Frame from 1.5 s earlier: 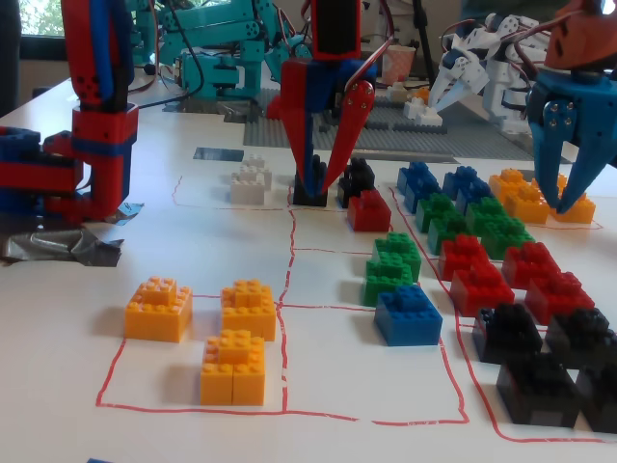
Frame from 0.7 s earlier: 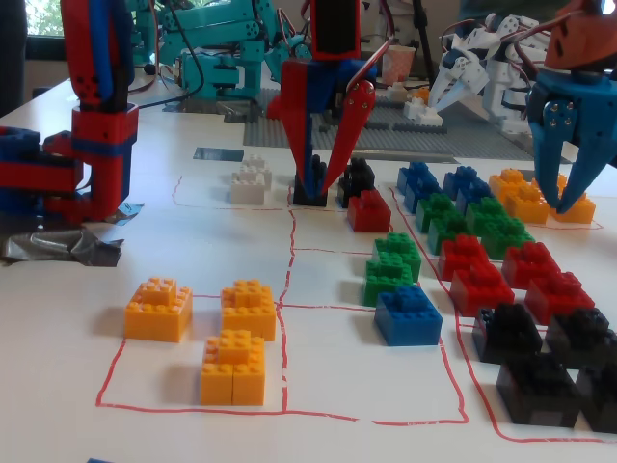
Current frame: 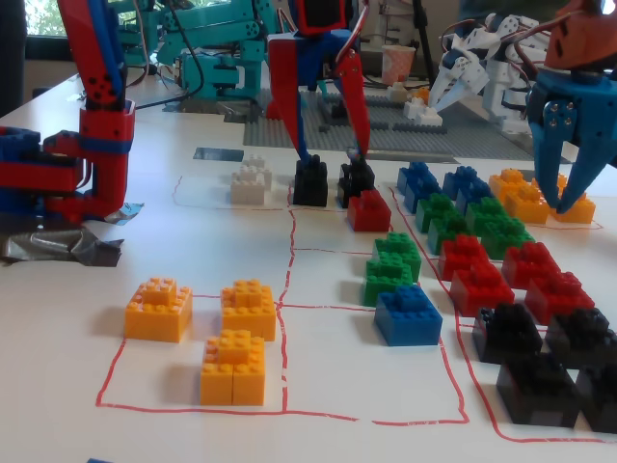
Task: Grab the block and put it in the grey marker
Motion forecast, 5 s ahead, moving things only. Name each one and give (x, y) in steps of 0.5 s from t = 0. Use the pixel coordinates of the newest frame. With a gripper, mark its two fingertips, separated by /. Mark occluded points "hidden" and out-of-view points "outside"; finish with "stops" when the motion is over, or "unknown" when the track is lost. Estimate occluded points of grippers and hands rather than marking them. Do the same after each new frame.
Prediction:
red toy block: (369, 210) (369, 210) (369, 210) (369, 210) (369, 209) (369, 196) (372, 161) (364, 126) (340, 90) (303, 70) (258, 66)
left gripper: (306, 163)/(364, 157) (318, 178)/(381, 174) (330, 193)/(397, 191) (334, 203)/(400, 204) (340, 211)/(400, 213) (345, 201)/(392, 202) (350, 169)/(395, 168) (345, 137)/(385, 133) (327, 102)/(357, 93) (296, 82)/(315, 73) (256, 76)/(265, 70)

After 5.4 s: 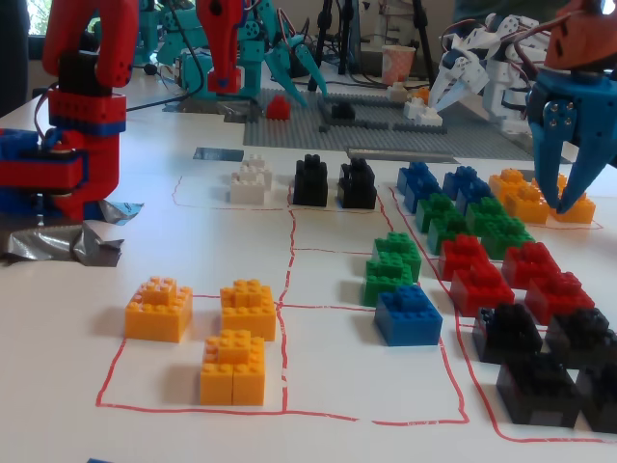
red toy block: (224, 77) (215, 111) (215, 131) (221, 137) (226, 142) stops
left gripper: (222, 86)/(228, 79) (214, 120)/(219, 113) (214, 140)/(219, 133) (220, 140)/(224, 132) (225, 141)/(229, 131) (229, 131)/(232, 122) (230, 116)/(233, 108) (233, 92)/(236, 87) (265, 81)/(268, 78) (319, 81)/(322, 78) (340, 111)/(348, 108)
right gripper: (554, 208)/(562, 212) (554, 208)/(562, 212) (554, 208)/(562, 212) (554, 208)/(562, 212) (554, 208)/(562, 212) (557, 205)/(565, 209) (563, 199)/(570, 202) (576, 193)/(584, 198) outside outside outside

